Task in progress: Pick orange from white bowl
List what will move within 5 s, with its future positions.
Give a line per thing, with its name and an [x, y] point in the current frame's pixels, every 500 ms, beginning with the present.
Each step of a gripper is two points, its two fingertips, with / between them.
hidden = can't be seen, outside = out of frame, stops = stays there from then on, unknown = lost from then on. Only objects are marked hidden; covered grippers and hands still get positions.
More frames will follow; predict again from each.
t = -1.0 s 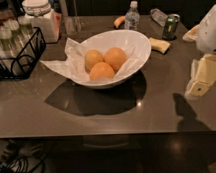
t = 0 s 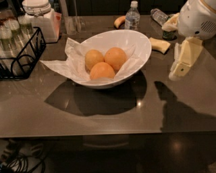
robot gripper: [173, 78]/[163, 28] [154, 63]/[143, 20] [142, 55]/[132, 15] [134, 56]/[124, 18] [118, 57]/[107, 24] [115, 55]/[107, 27] [118, 59]/[110, 30] [123, 66]/[116, 40] [124, 69]/[117, 44] [119, 69]/[114, 42] [116, 68]/[111, 42]

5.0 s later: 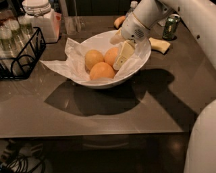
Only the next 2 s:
robot gripper: [116, 68]/[111, 42] [115, 71]/[111, 46] [113, 70]/[110, 49] [112, 69]/[110, 51] [113, 67]/[112, 48]

